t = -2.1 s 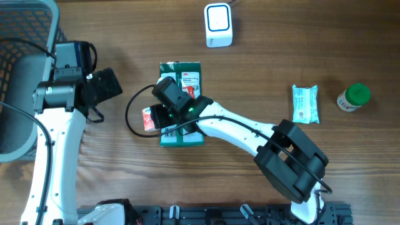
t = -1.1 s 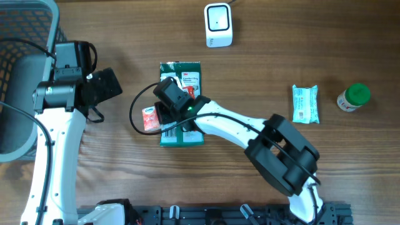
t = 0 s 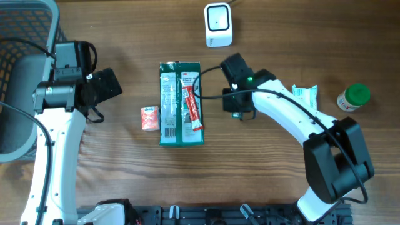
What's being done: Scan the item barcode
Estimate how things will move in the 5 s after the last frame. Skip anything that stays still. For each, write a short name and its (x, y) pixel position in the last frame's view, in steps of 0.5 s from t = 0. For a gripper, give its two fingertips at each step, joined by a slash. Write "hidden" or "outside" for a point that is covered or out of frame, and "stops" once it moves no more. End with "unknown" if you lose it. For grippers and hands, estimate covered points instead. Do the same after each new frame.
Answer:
small green and white box: (236, 102) (238, 107) (239, 111) (238, 110) (232, 106) (229, 100) (229, 100) (229, 101) (230, 103) stops
right gripper: (230, 104)/(241, 103) (234, 99)/(246, 98) (238, 98)/(250, 98) (239, 112)/(248, 112) (229, 106)/(234, 115) (225, 96)/(227, 107) (230, 95)/(233, 106) (234, 96)/(238, 106) (235, 98)/(239, 107) stops

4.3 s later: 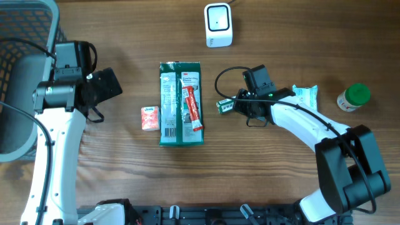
right gripper: (236, 99)/(239, 108) (236, 100)/(240, 109) (237, 100)/(241, 109) (240, 87)/(244, 97) (238, 78)/(241, 89) (238, 91)/(243, 100) (237, 103)/(244, 109) (233, 107)/(242, 108) (229, 112)/(240, 108) stops

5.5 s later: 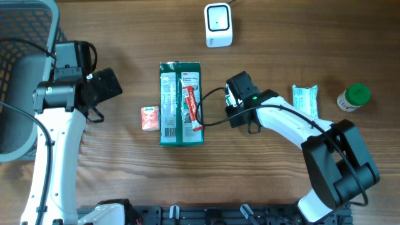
small green and white box: (233, 109) (234, 108) (234, 105) (212, 51) (213, 20) (211, 28) (212, 30) (213, 17) (230, 7) (251, 6) (272, 19)
right gripper: (229, 114)/(239, 109) (229, 112)/(240, 108) (229, 109)/(240, 104) (211, 60)/(220, 52) (210, 27)/(218, 23) (208, 30)/(217, 27) (209, 30)/(217, 28) (210, 21)/(218, 19) (230, 11)/(234, 7) (251, 10)/(254, 6) (269, 24)/(275, 22)

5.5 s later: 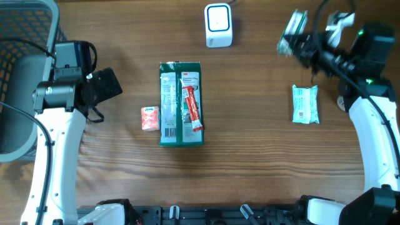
small green and white box: (292, 32) (283, 84) (290, 105) (293, 108) stops
light teal wipes packet: (306, 104) (306, 104) hidden hidden (314, 102) stops
right gripper: (286, 38)/(296, 38) (280, 90)/(288, 89) (284, 109)/(295, 107) (275, 95)/(287, 93) (247, 90)/(260, 88) (201, 107)/(212, 104) (191, 116)/(202, 113) stops

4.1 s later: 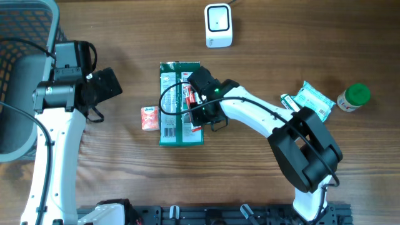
red stick sachet: (193, 108) (193, 108) (194, 108) (201, 106) (196, 54) (206, 35) (215, 14) (228, 15) (237, 27) (262, 54) (287, 80)
green 3M gloves package: (181, 104) (181, 104) (181, 104) (188, 104) (188, 90) stops
right gripper: (192, 116)/(199, 114) (192, 116)/(199, 114) (193, 116)/(199, 114) (201, 114)/(207, 112) (202, 70)/(207, 66) (212, 49)/(217, 46) (221, 25)/(226, 22) (230, 20)/(235, 18) (238, 32)/(244, 29) (261, 57)/(267, 54) (284, 83)/(290, 78)

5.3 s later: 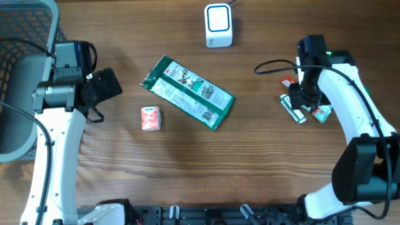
red stick sachet: (302, 96) (299, 96) (296, 96) (296, 96) hidden hidden (294, 96) (294, 96) hidden hidden hidden
green 3M gloves package: (188, 92) (188, 92) (188, 92) (200, 96) (204, 98) (204, 98) (205, 98) (204, 93) (198, 76) (206, 39) (221, 8)
right gripper: (298, 98)/(304, 93) (257, 99)/(265, 94) (217, 100)/(226, 95) (212, 112)/(221, 109) (209, 96)/(218, 93) (206, 93)/(216, 90) (205, 95)/(214, 92) (207, 91)/(213, 89) (209, 80)/(214, 77) (213, 51)/(218, 47) (215, 20)/(220, 17)

